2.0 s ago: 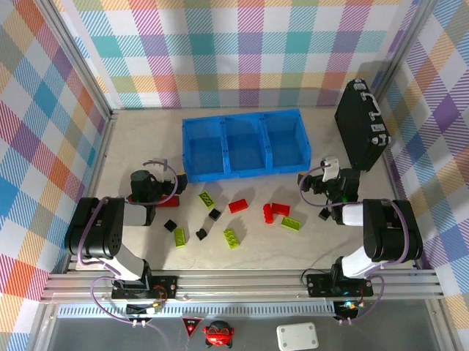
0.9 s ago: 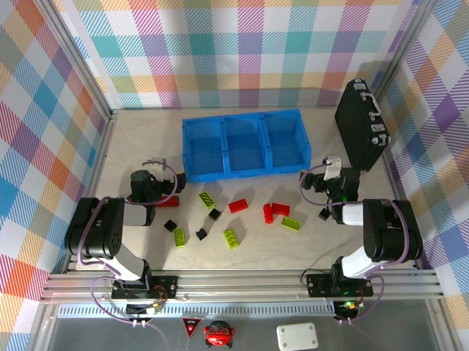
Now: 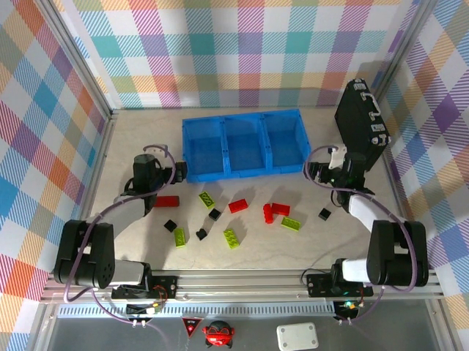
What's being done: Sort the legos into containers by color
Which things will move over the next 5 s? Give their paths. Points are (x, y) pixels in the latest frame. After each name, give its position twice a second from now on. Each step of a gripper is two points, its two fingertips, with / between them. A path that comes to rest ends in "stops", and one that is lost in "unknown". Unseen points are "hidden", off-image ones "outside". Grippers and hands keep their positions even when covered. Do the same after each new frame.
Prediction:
black lego brick: (325, 214) (325, 214) (325, 214) (325, 214) (325, 214) (325, 214) (325, 214) (323, 212) (317, 203) hidden hidden
robot's left gripper: (157, 162)/(182, 163) (158, 159)/(183, 156) (159, 174)/(184, 173) (156, 173)/(181, 174) (154, 173)/(180, 173) (153, 172)/(179, 173) (153, 172)/(179, 173) (153, 172)/(179, 173) (153, 172)/(179, 173) (152, 172)/(178, 173) (149, 173)/(175, 174)
robot's right gripper: (308, 163)/(330, 163) (310, 171)/(327, 176) (318, 186)/(335, 196) (324, 203)/(337, 214) (322, 212)/(333, 220) (319, 209)/(331, 216) (319, 210)/(330, 217) (319, 211)/(328, 216) (302, 192)/(311, 195) (249, 171)/(258, 172) (210, 172)/(219, 171)

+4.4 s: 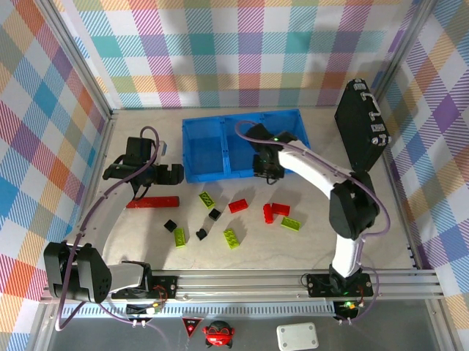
robot's left gripper: (153, 172)/(179, 173) (149, 174)/(176, 174) (149, 173)/(175, 174) (149, 173)/(175, 174) (149, 174)/(175, 175) (150, 174)/(176, 175) (155, 175)/(178, 176) (159, 179)/(179, 179) (172, 182)/(193, 183) (180, 197)/(200, 195) (181, 218)/(198, 216)
robot's right gripper: (261, 174)/(270, 175) (214, 171)/(223, 170) (203, 168)/(211, 168) (199, 169)/(206, 167) (196, 166)/(206, 164) (194, 163)/(207, 160) (191, 147)/(206, 144) (207, 163)/(221, 159) (239, 196)/(253, 193) (254, 212)/(268, 209) (253, 217)/(266, 214)

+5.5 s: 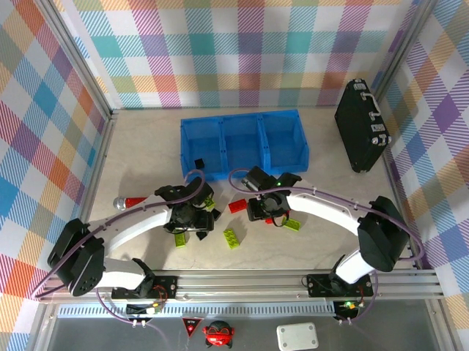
black lego brick: (202, 234) (202, 234) (201, 234) (200, 234) hidden hidden (206, 159) (207, 158) stops
robot's left gripper: (190, 227)/(208, 227) (195, 236)/(209, 237) (196, 235)/(207, 235) (197, 231)/(206, 232) (204, 213)/(213, 213) (205, 184)/(214, 185) (201, 161)/(210, 161) (205, 158)/(212, 158) stops
robot's right gripper: (254, 215)/(267, 213) (255, 216)/(268, 213) (256, 216)/(269, 213) (256, 216)/(270, 213) (262, 212)/(275, 210) (279, 211)/(293, 211) (288, 213)/(302, 214) (291, 213)/(306, 214) (293, 217)/(308, 218) stops

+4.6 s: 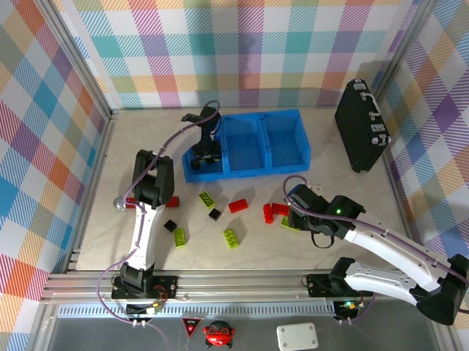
red lego brick: (268, 214) (268, 214) (268, 214) (268, 214) hidden hidden hidden hidden hidden hidden (279, 157)
robot's left gripper: (205, 160)/(216, 159) (204, 157)/(215, 156) (195, 157)/(207, 156) (174, 173)/(186, 172) (165, 184)/(177, 183) (163, 184)/(176, 183) (162, 186)/(174, 185) (161, 186)/(173, 186) (158, 184)/(171, 184) (152, 184)/(164, 183) (152, 183)/(165, 182)
robot's right gripper: (294, 217)/(309, 217) (292, 217)/(307, 217) (275, 213)/(290, 212) (266, 215)/(278, 214) (264, 220)/(275, 219) (264, 219)/(273, 218) (265, 219)/(272, 218) (266, 219)/(272, 218) (262, 208)/(268, 207) (278, 186)/(285, 186) (282, 161)/(287, 161)

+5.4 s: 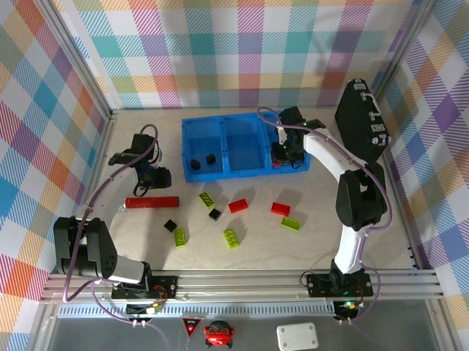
black lego brick: (195, 165) (185, 162) stops
black lego brick: (210, 159) (201, 158) stops
black lego brick: (170, 226) (170, 226) (170, 226) (170, 226) (170, 226) (170, 226) (170, 226) (170, 226) (170, 226) (170, 224) (172, 215)
red lego brick: (277, 159) (266, 159) (270, 150) (277, 148) stops
blue three-compartment bin: (245, 145) (234, 145) stops
robot's left gripper: (153, 184)/(165, 182) (154, 183)/(166, 182) (154, 183)/(166, 182) (154, 183)/(166, 182) (156, 184)/(168, 183) (164, 188)/(176, 186) (166, 206)/(179, 203) (161, 223)/(176, 217) (163, 228)/(176, 223) stops
robot's right gripper: (275, 161)/(280, 161) (264, 160)/(269, 160) (266, 153)/(270, 153) (265, 149)/(269, 149) (266, 146)/(271, 146) (272, 157)/(278, 158) (275, 163)/(280, 163) (274, 171)/(280, 171) stops

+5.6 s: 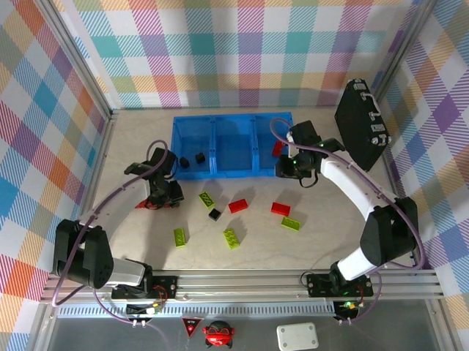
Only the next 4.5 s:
black lego brick: (174, 203) (182, 178) (193, 163) (195, 166) stops
robot's left gripper: (169, 202)/(178, 199) (179, 178)/(188, 176) (189, 162)/(198, 161) (192, 165)/(201, 165) (189, 166)/(200, 165) (190, 159)/(201, 157) (174, 163)/(186, 162) stops
robot's right gripper: (279, 173)/(285, 173) (287, 178)/(293, 179) (297, 186)/(304, 187) (302, 191)/(309, 192) (301, 192)/(308, 193) (295, 191)/(304, 192) (293, 197)/(305, 198) (289, 211)/(308, 216) (283, 214)/(306, 221) (281, 219)/(302, 227)

